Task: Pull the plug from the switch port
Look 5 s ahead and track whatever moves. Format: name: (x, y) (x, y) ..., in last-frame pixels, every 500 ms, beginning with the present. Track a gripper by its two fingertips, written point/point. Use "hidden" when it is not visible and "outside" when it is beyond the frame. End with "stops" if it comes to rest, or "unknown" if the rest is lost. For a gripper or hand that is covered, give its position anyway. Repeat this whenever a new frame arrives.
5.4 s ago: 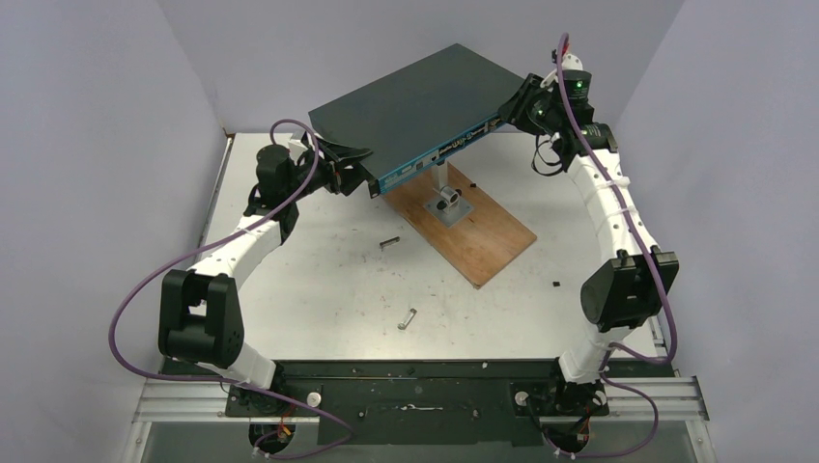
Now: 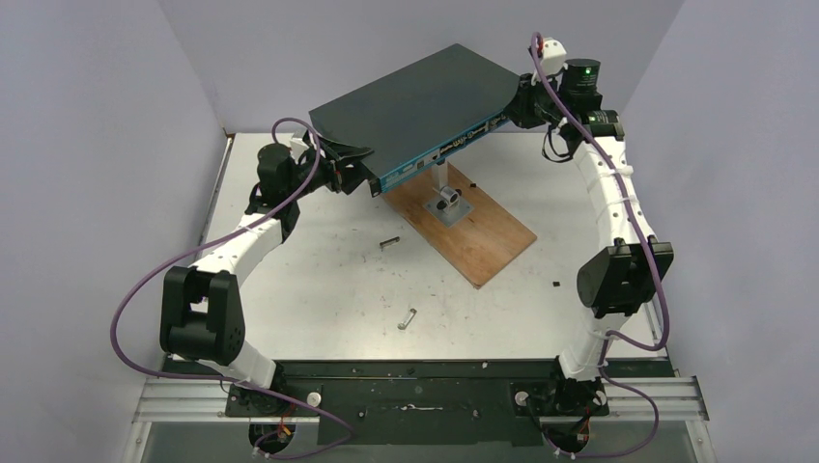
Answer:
robot's right gripper: (502, 110)/(503, 110) (501, 133)/(501, 133) (496, 164)/(507, 163) (500, 123)/(516, 118) (501, 117)/(516, 111) (496, 117)/(512, 112) (499, 115)/(501, 115) (503, 117)/(506, 116) (526, 120)/(526, 120) (510, 124)/(526, 120) (502, 120)/(516, 117)

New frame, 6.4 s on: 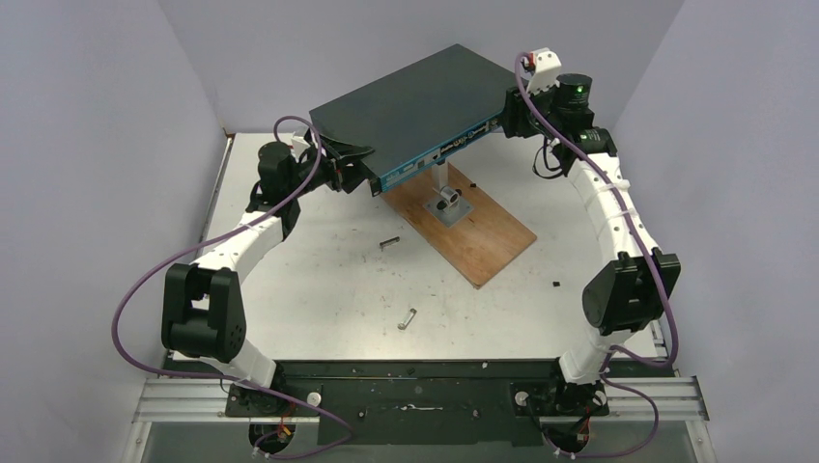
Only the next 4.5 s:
robot's right gripper: (498, 117)/(513, 112) (498, 116)/(507, 114) (502, 114)/(505, 114) (505, 115)/(506, 117) (550, 104)/(551, 108) (510, 108)/(513, 116) (503, 114)/(507, 121) (505, 115)/(509, 116) (532, 121)/(534, 121) (516, 133)/(528, 135)

